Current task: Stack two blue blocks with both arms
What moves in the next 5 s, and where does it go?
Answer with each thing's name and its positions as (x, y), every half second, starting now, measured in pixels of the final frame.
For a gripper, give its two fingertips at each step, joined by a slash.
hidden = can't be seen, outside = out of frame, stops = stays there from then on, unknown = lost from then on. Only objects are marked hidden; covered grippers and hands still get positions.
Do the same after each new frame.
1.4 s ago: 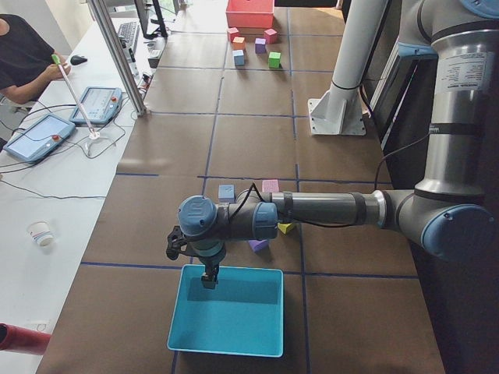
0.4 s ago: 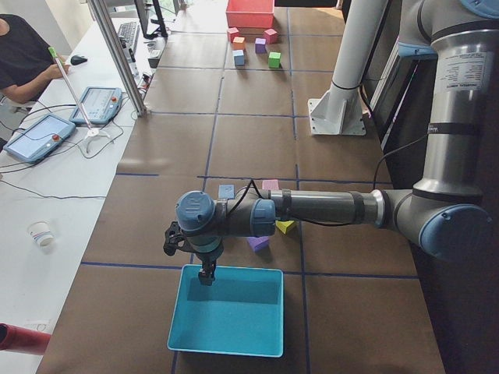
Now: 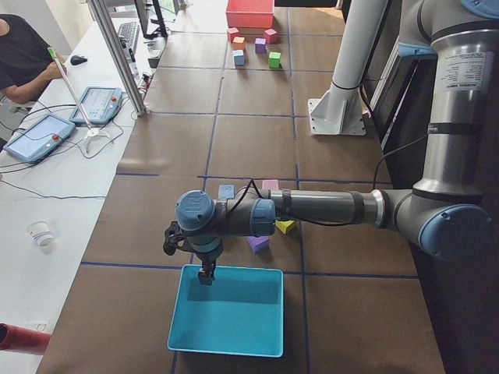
light blue block: (239, 58) (239, 58) (239, 58) (239, 58) (239, 58) (239, 58) (236, 57) (233, 57) (232, 61) (236, 80) (240, 95)
robot's right gripper: outside outside (232, 16)/(232, 11) (235, 34)/(235, 28) (240, 50)/(238, 42) (240, 58)/(238, 50) (241, 62)/(239, 54) (238, 60)/(237, 55) (232, 63)/(231, 58) (238, 86)/(238, 80) (244, 104)/(245, 97)

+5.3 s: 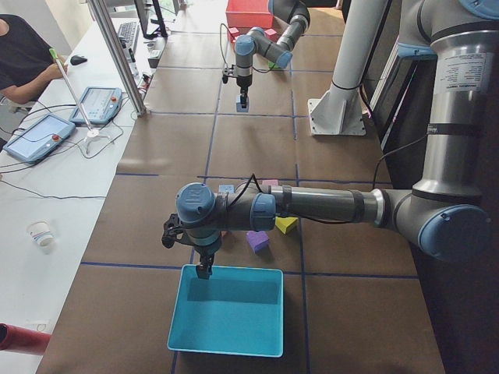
light blue block: (227, 195) (227, 195) (227, 195) (227, 195) (227, 195) (227, 195) (227, 195) (227, 195) (227, 195) (227, 169) (226, 141)
robot's left gripper: (210, 273)/(218, 245) (210, 273)/(218, 244) (210, 273)/(218, 244) (207, 266)/(216, 238) (207, 227)/(216, 203) (213, 201)/(218, 179) (220, 193)/(222, 174) (225, 200)/(226, 183) (228, 207)/(229, 190) (233, 201)/(234, 189) (236, 168)/(236, 158)
robot's right gripper: (244, 108)/(244, 101) (240, 112)/(241, 106) (239, 113)/(240, 104) (234, 110)/(236, 100) (223, 91)/(227, 82) (220, 60)/(223, 52) (220, 34)/(221, 25) (220, 19)/(220, 12) (220, 15)/(220, 7) (219, 12)/(219, 5) (224, 6)/outside

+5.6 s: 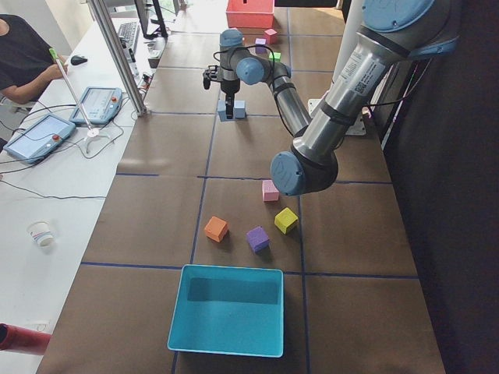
light blue block: (226, 111) (230, 101) (234, 95) (235, 96) stops
robot's left gripper: (230, 118)/(230, 109) (236, 104)/(237, 96) (237, 100)/(238, 92) (236, 103)/(237, 95) (240, 103)/(241, 96) (240, 103)/(240, 96) (240, 104)/(240, 96) (240, 103)/(240, 91) (239, 92)/(238, 79) (236, 94)/(237, 80) (220, 126)/(226, 111)

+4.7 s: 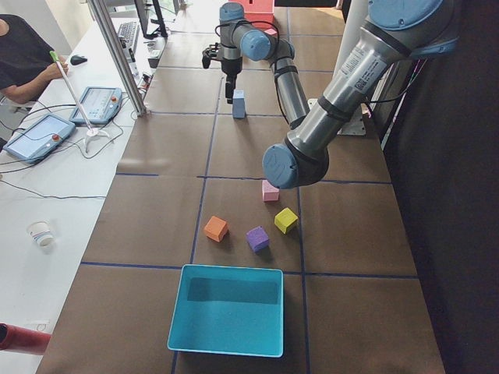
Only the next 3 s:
robot's left gripper: (230, 104)/(233, 90) (212, 151)/(220, 134) (196, 221)/(206, 197) (210, 275)/(216, 247) (221, 283)/(224, 255) stops

